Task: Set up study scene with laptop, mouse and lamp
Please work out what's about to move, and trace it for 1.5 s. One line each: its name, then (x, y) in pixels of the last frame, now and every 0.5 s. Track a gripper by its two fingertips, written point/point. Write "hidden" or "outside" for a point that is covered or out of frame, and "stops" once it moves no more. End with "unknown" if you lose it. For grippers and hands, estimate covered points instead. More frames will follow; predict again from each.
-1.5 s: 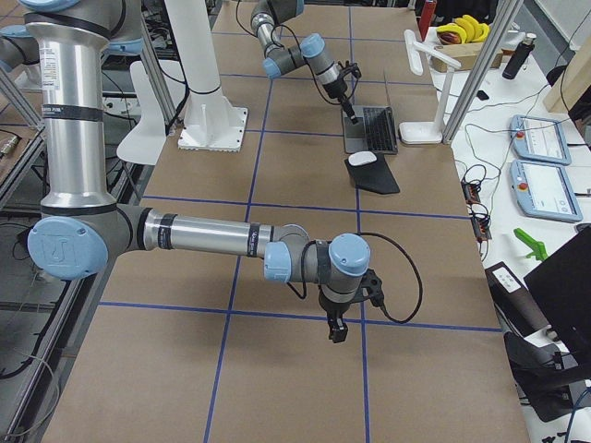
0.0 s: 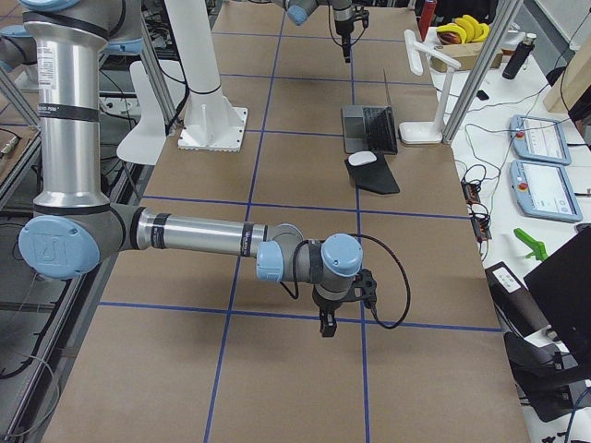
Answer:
robot's left gripper: (347, 52)/(347, 62) (362, 30)/(361, 40) (372, 6)/(371, 16) outside/(364, 2)

